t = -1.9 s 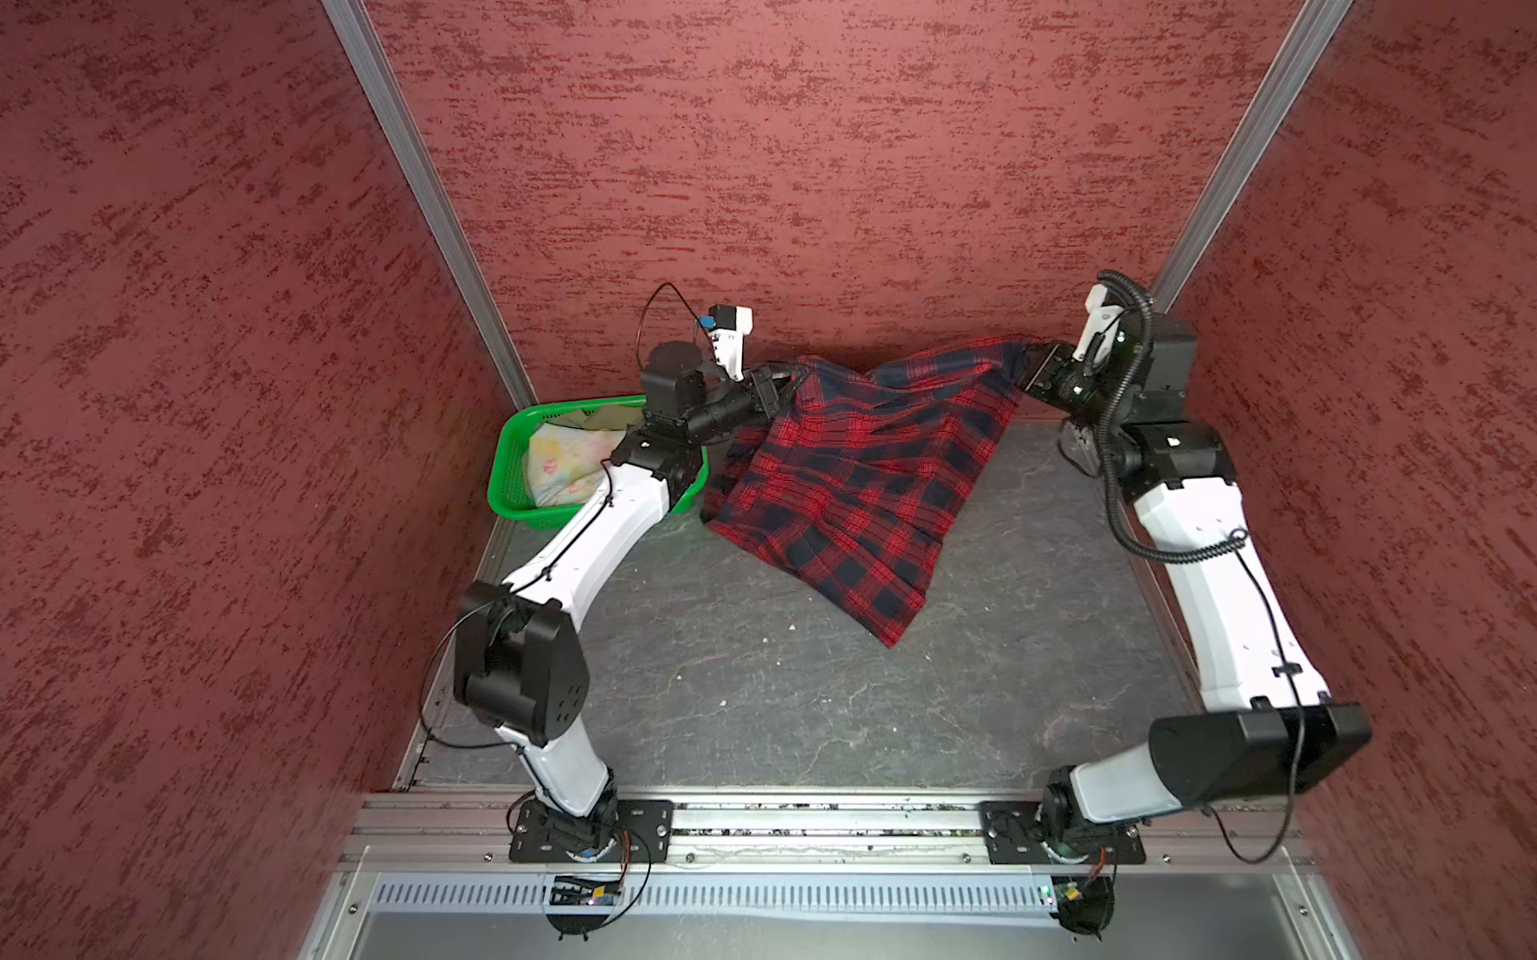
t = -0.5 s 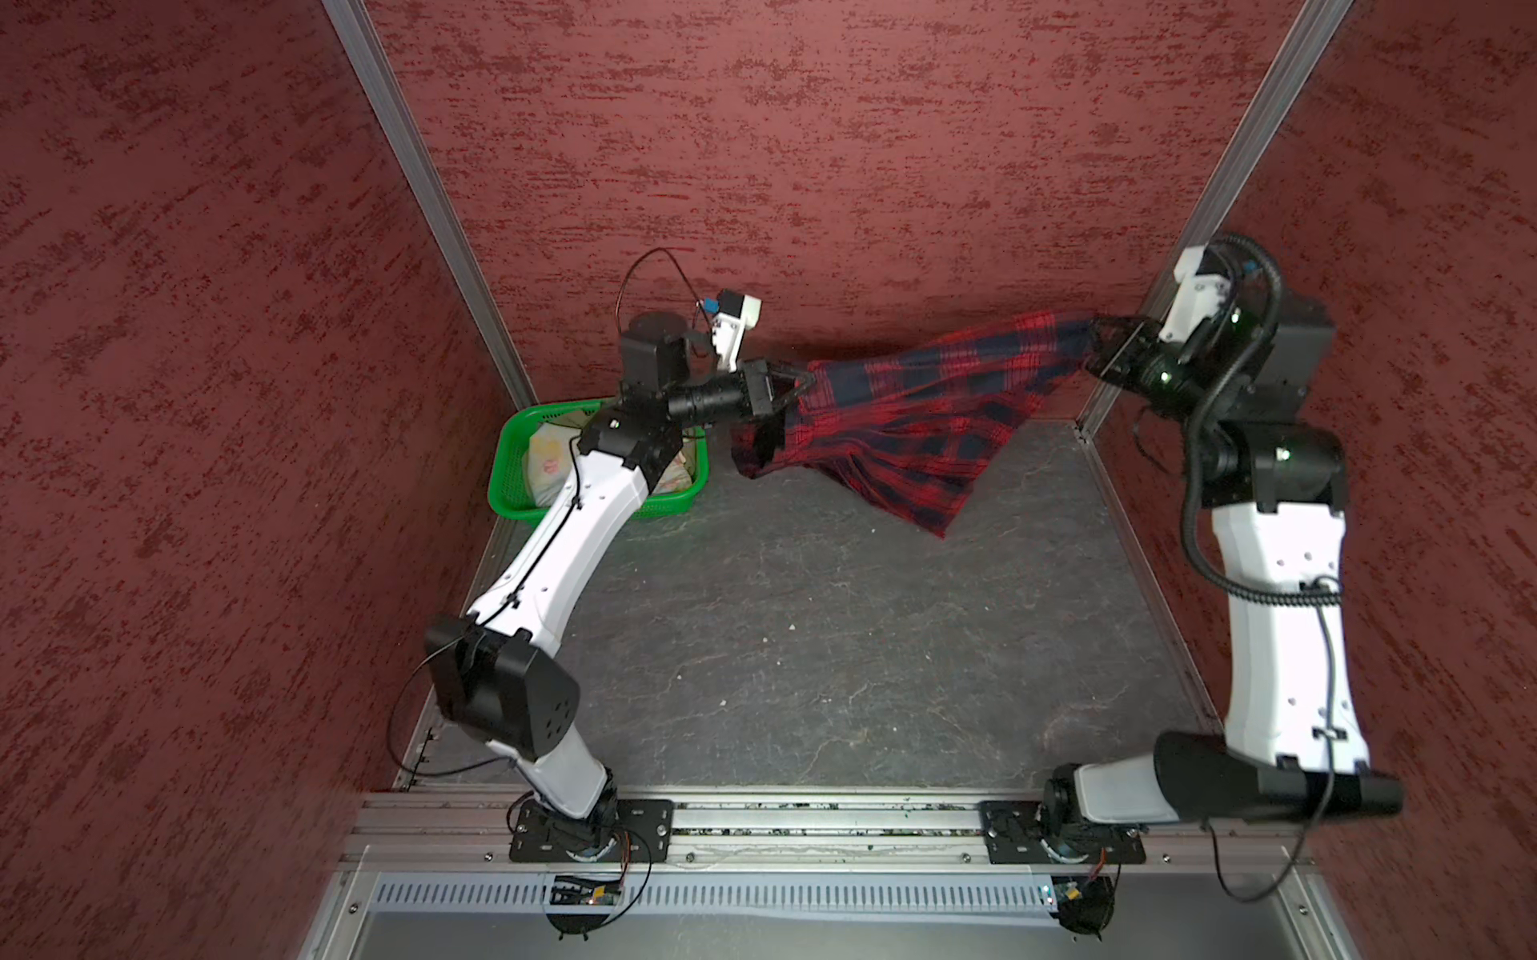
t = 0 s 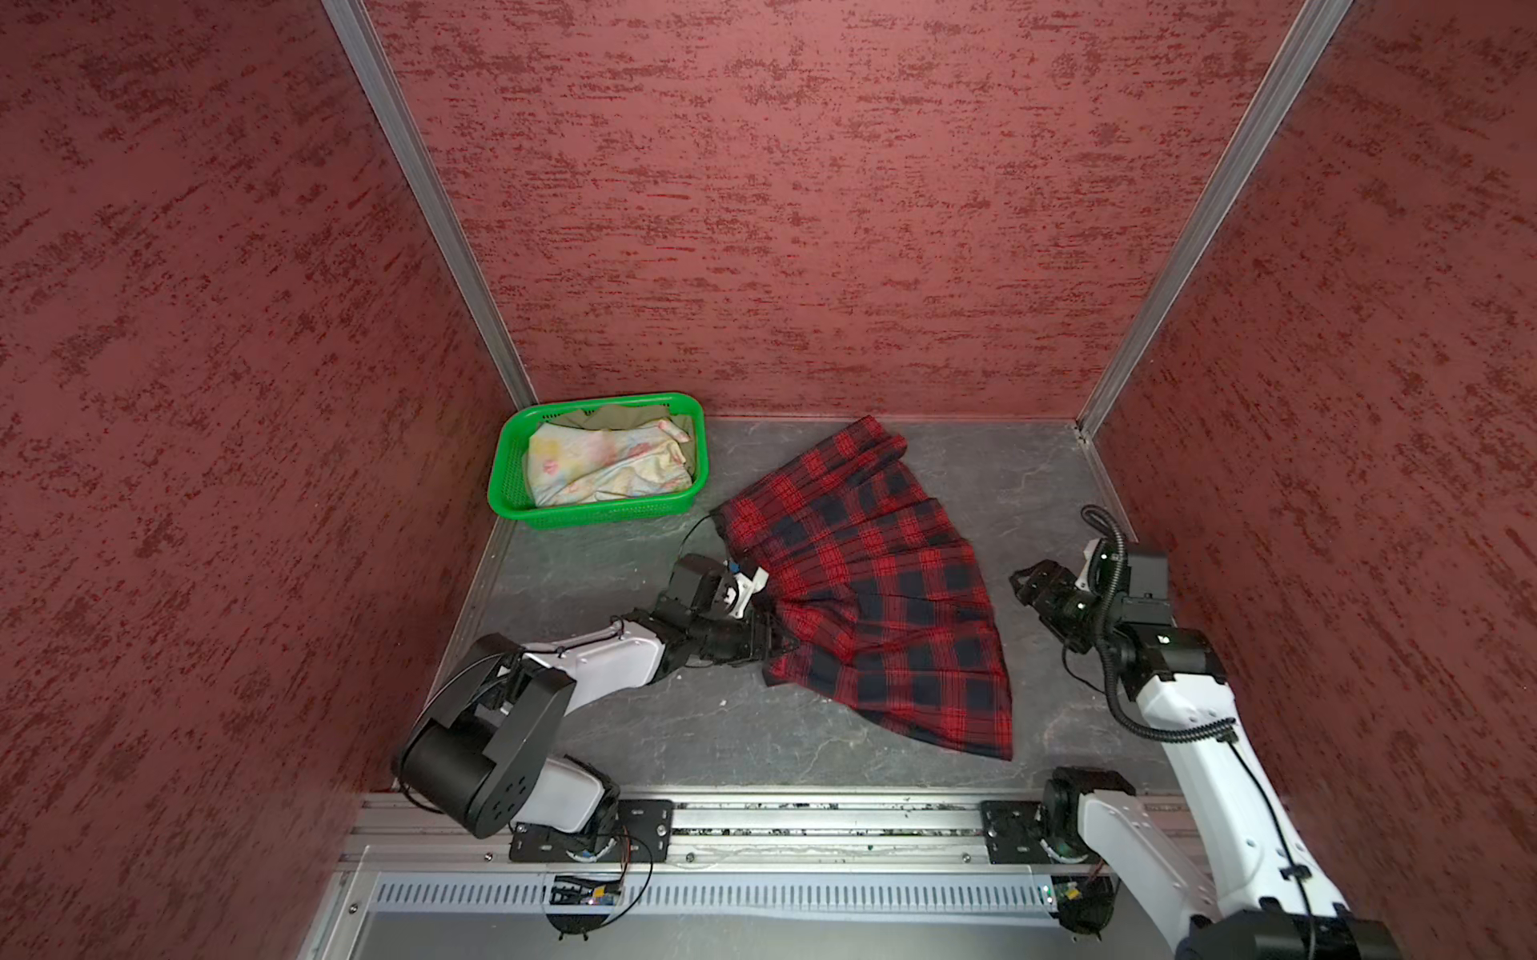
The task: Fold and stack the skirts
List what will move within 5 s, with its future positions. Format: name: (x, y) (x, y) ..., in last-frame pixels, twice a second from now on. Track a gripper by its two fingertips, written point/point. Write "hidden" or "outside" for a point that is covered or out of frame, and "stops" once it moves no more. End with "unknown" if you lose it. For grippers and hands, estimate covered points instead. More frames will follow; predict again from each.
red plaid skirt: (881, 588) (881, 588) (881, 588) (879, 588) (884, 585) (883, 582) (887, 579) (869, 559) stops
robot's left gripper: (782, 646)/(799, 642) (761, 608)/(794, 605) (742, 607)/(782, 594) (728, 572)/(770, 561) (734, 560)/(774, 552) (772, 583)/(805, 587) (793, 609)/(817, 613) (846, 657)/(882, 665) (792, 596)/(833, 595) (707, 650)/(750, 647) (730, 631)/(765, 626)
robot's right gripper: (1011, 576)/(1042, 605) (977, 527)/(1022, 551) (902, 585)/(948, 598) (888, 538)/(932, 548) (877, 441)/(920, 450) (922, 514)/(967, 534) (898, 543)/(941, 563) (860, 467)/(900, 485) (937, 457)/(986, 475) (942, 588)/(995, 607) (940, 653)/(989, 680)

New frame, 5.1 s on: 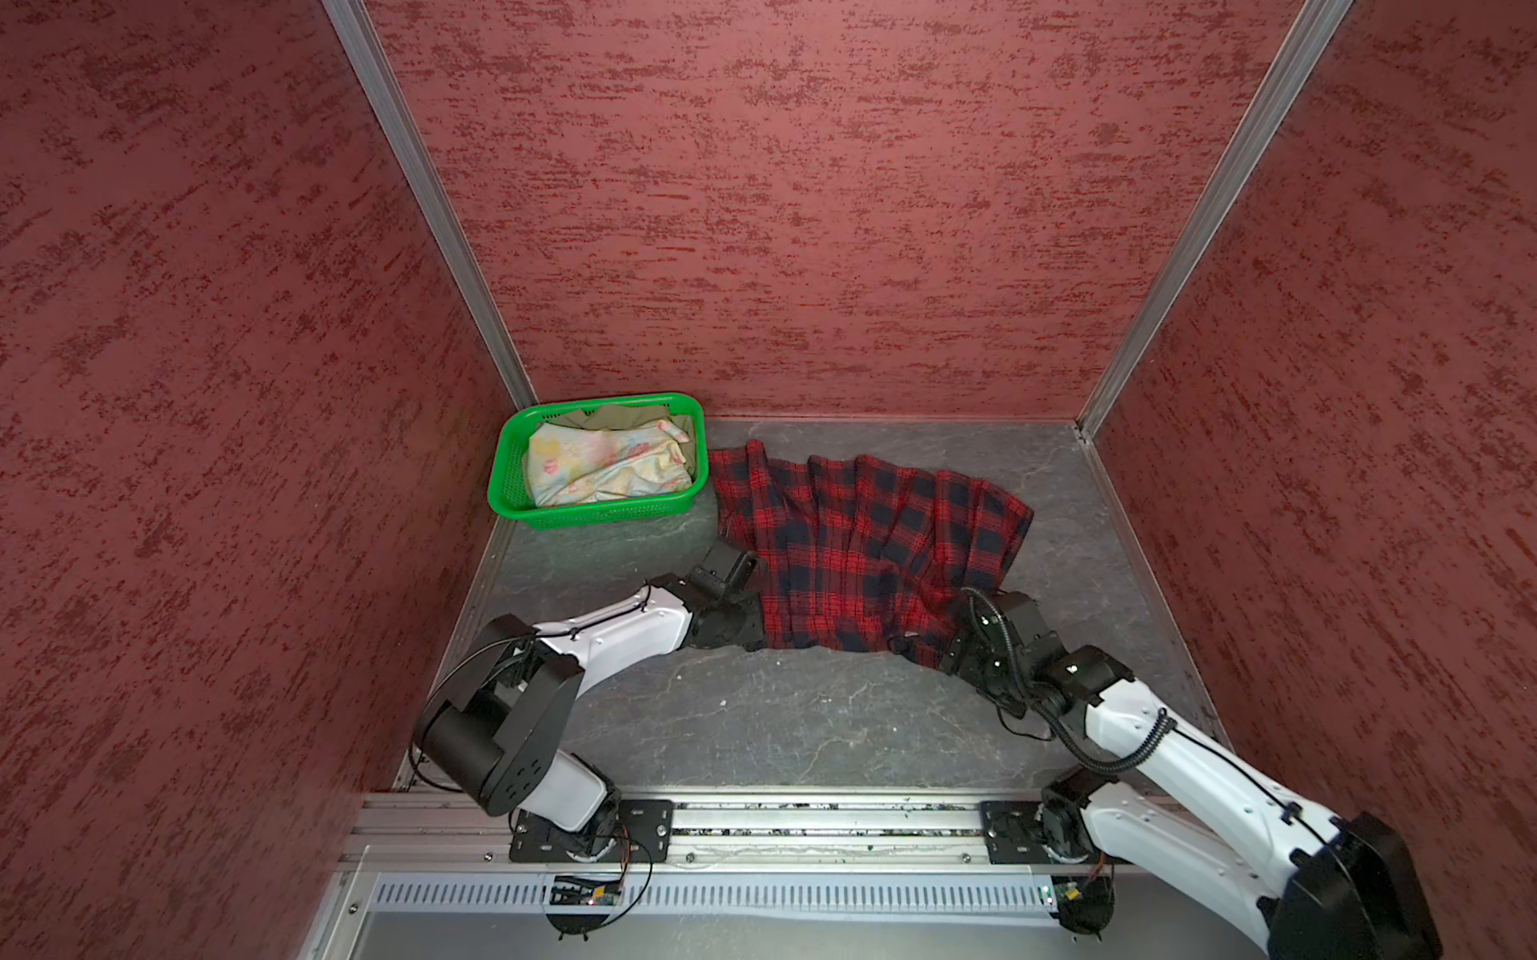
robot's left gripper: (738, 628)/(761, 623) (751, 615)/(753, 614) (743, 605)/(744, 605) (741, 638)/(743, 637) (748, 651)/(750, 650) (747, 650)/(749, 649) (709, 622)/(748, 607) (739, 580)/(757, 572) (796, 569)/(807, 566) (808, 581)/(819, 577) (786, 586)/(808, 578)
robot's right gripper: (938, 655)/(984, 684) (953, 650)/(958, 655) (983, 618)/(984, 618) (971, 627)/(1017, 663) (983, 610)/(1023, 648) (966, 584)/(998, 616) (990, 562)/(991, 563) (1007, 535)/(1009, 536) (961, 502)/(963, 503) (835, 524)/(836, 524) (835, 490)/(874, 504)

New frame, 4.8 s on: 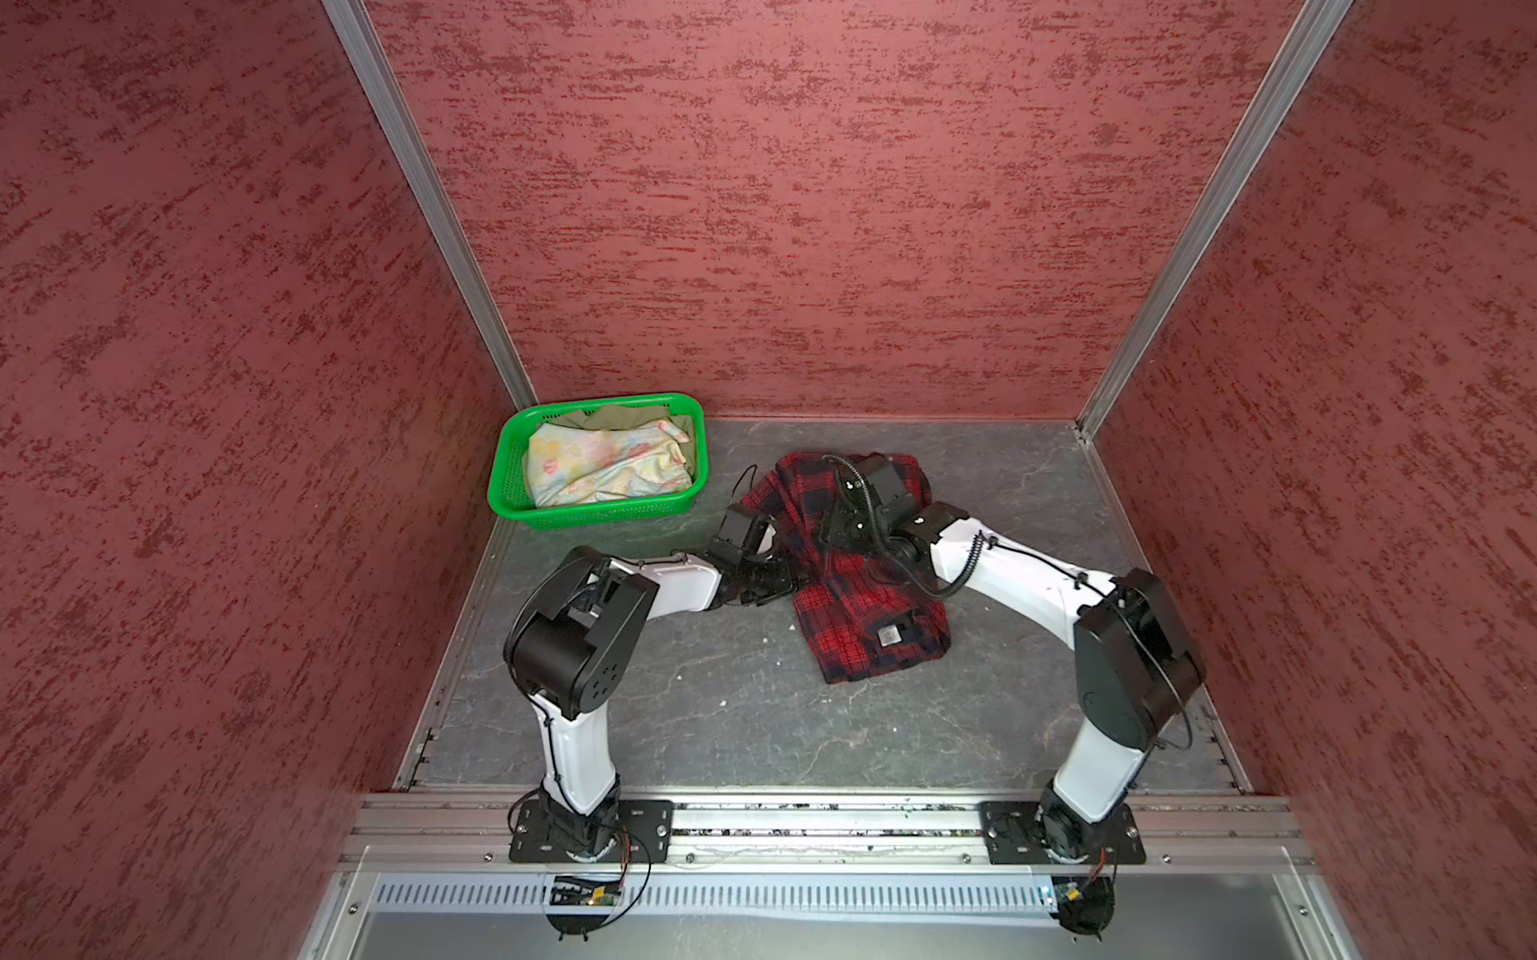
robot's left gripper: (790, 585)/(811, 578) (777, 589)/(799, 580) (782, 608)/(803, 599) (773, 607)/(795, 597) (791, 513)/(818, 506) (787, 517)/(807, 508) (774, 507)/(794, 498) (802, 498)/(833, 499) (809, 522)/(837, 531) (798, 554)/(808, 556) (814, 611)/(824, 612)
robot's right gripper: (822, 519)/(853, 529) (861, 512)/(900, 526) (844, 605)/(881, 614) (849, 598)/(885, 612) (874, 574)/(903, 587) (861, 612)/(888, 623) (864, 604)/(893, 615) (918, 559)/(952, 580) (914, 595)/(950, 617) (905, 606)/(934, 620) (899, 533)/(931, 544)

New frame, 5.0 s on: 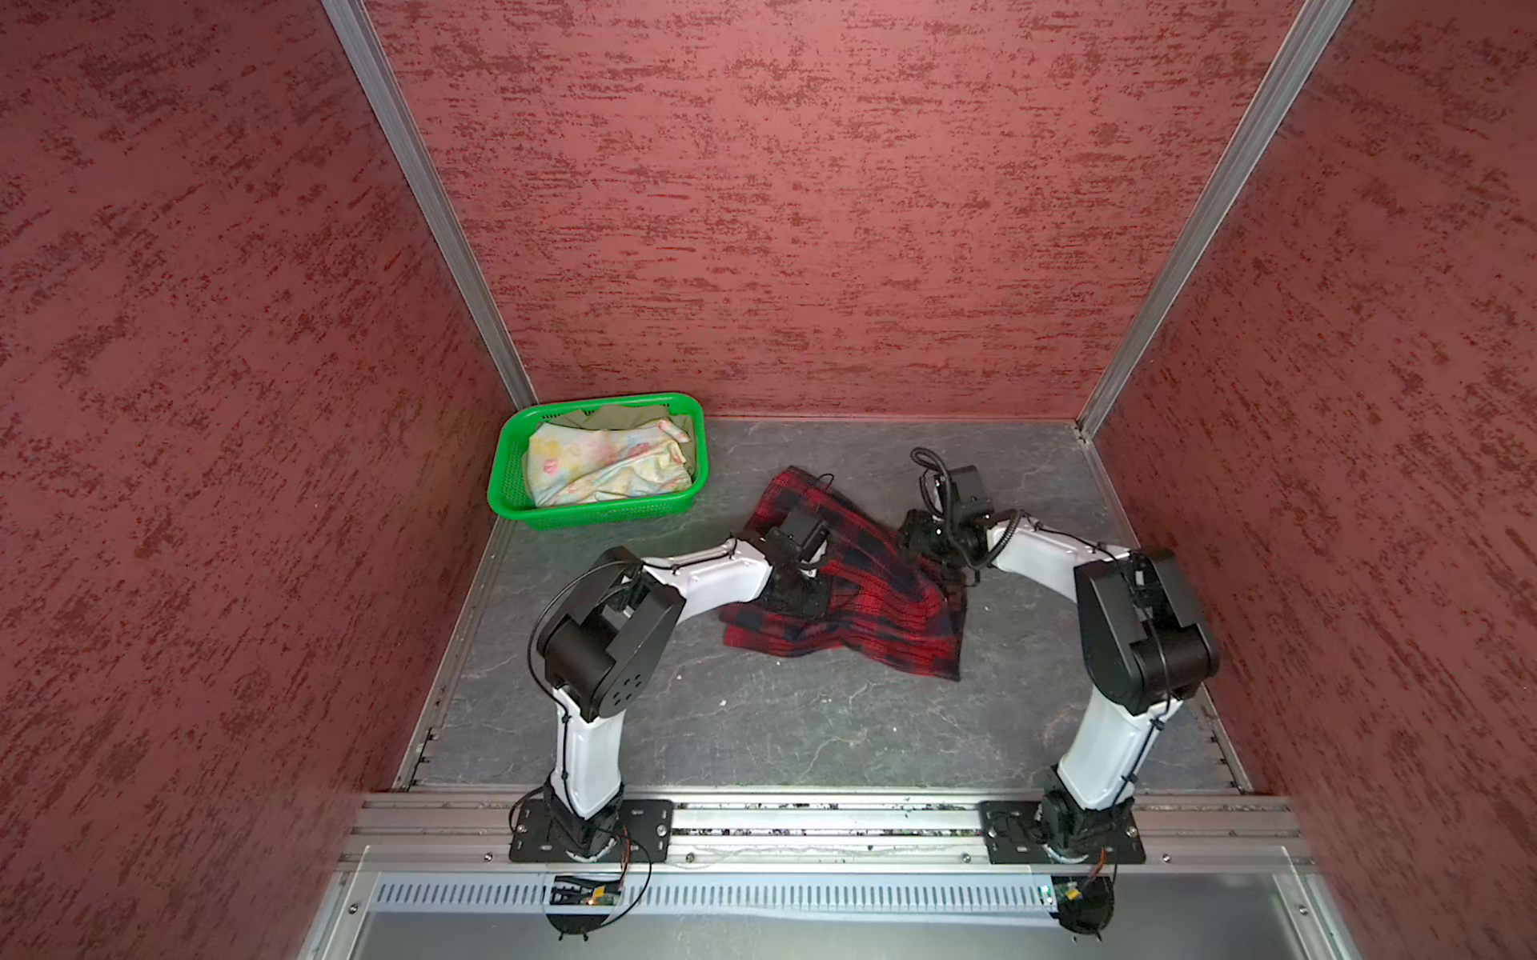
robot's left gripper: (814, 611)/(824, 612) (821, 601)/(858, 602) (765, 602)/(803, 598) (737, 607)/(776, 600) (731, 607)/(760, 597) (761, 597)/(766, 596) (763, 596)/(768, 595) stops
robot's right gripper: (899, 533)/(931, 544) (946, 468)/(994, 487) (951, 572)/(998, 600) (943, 590)/(983, 615) (948, 587)/(965, 598) (966, 585)/(967, 586) (973, 570)/(973, 570) (955, 560)/(984, 575) (942, 582)/(980, 603) (952, 586)/(954, 587) (959, 555)/(961, 557)

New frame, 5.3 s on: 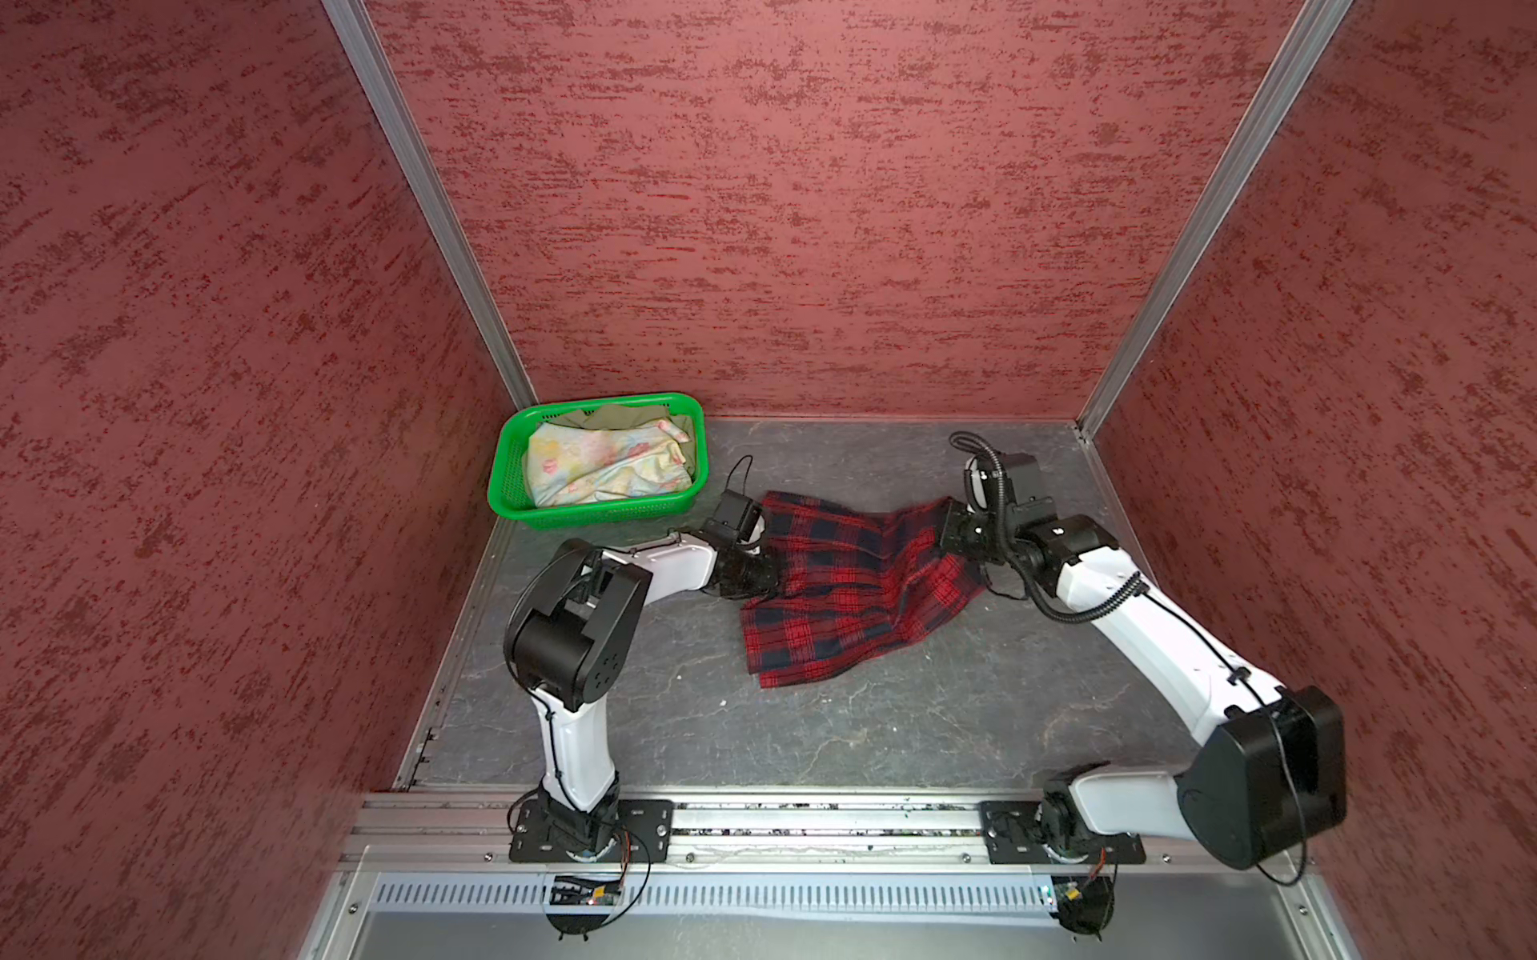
robot's left gripper: (775, 585)/(778, 585) (789, 583)/(792, 582) (792, 583)/(794, 582) (792, 584)/(794, 583) (792, 584)/(794, 583) (794, 586)/(797, 585) (797, 587)/(799, 587) (798, 588)/(800, 588) (754, 581)/(774, 569) (746, 602)/(765, 591) (753, 599)/(768, 591)
robot's right gripper: (936, 527)/(938, 528) (840, 539)/(843, 540) (812, 555)/(815, 556) (792, 559)/(806, 564) (892, 472)/(937, 490) (887, 546)/(921, 562) (812, 576)/(841, 588) (802, 565)/(834, 583) (808, 554)/(850, 566) (788, 578)/(836, 580) (806, 585)/(828, 584)

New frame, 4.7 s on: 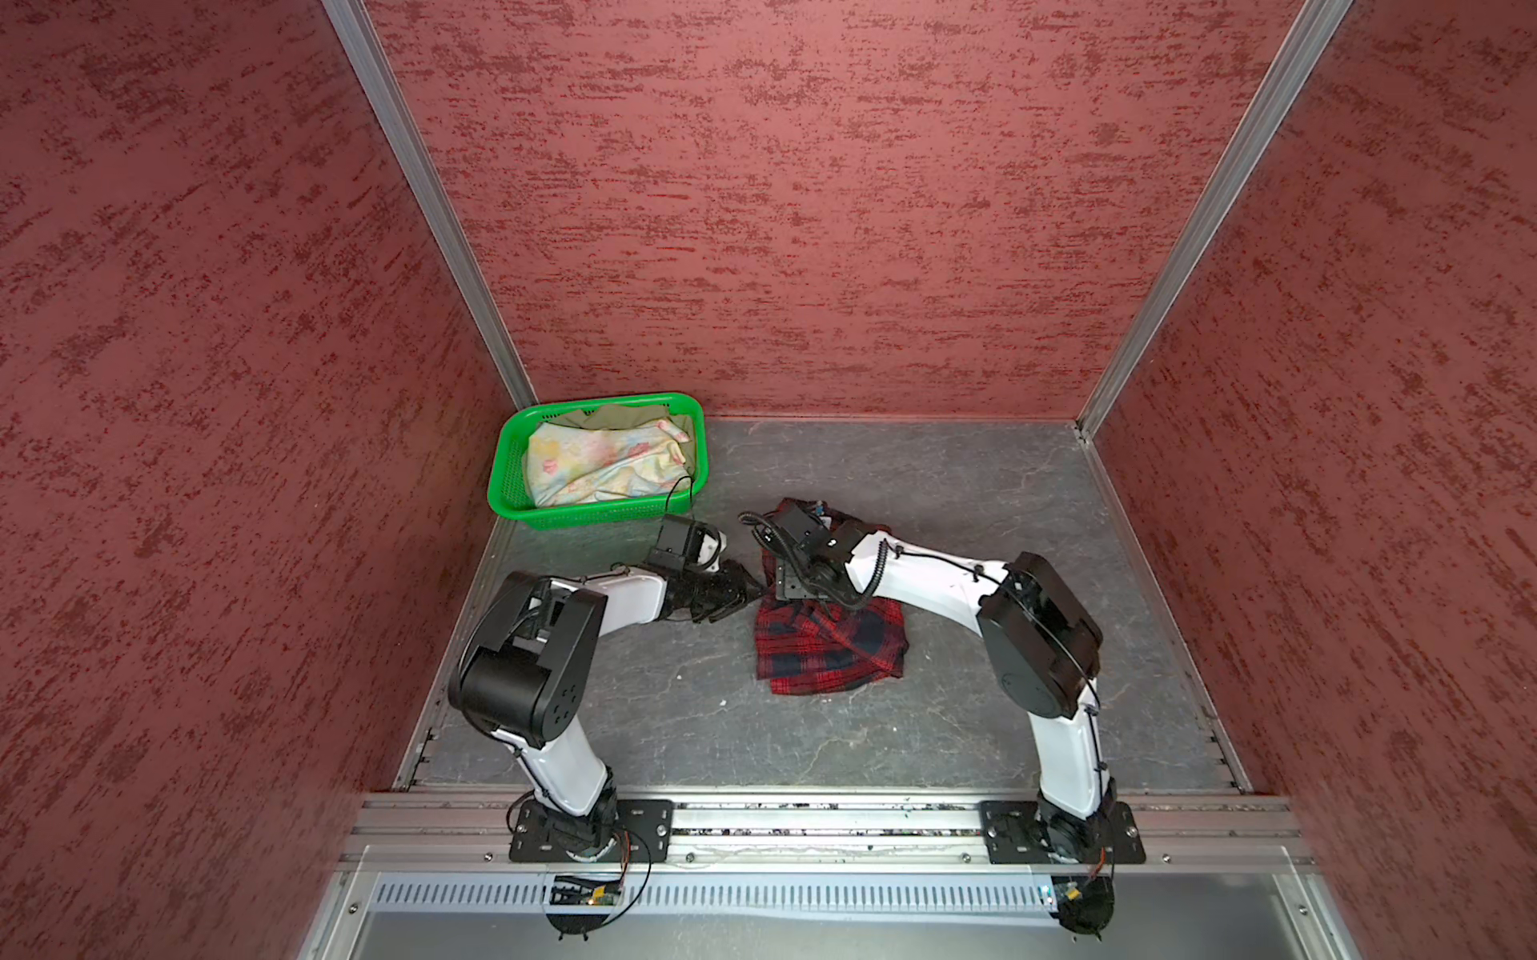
robot's left gripper: (747, 602)/(764, 592) (763, 598)/(774, 592) (776, 596)/(781, 594) (781, 596)/(784, 594) (781, 596)/(784, 594) (778, 603)/(781, 601) (773, 607)/(777, 604) stops
robot's right gripper: (790, 581)/(835, 581) (814, 580)/(817, 580) (823, 564)/(825, 564) (812, 566)/(815, 566) (794, 557)/(797, 557) (784, 586)/(822, 585) (796, 602)/(820, 600) (814, 585)/(817, 585) (814, 569)/(817, 569) (786, 599)/(825, 598) (806, 605)/(811, 605)

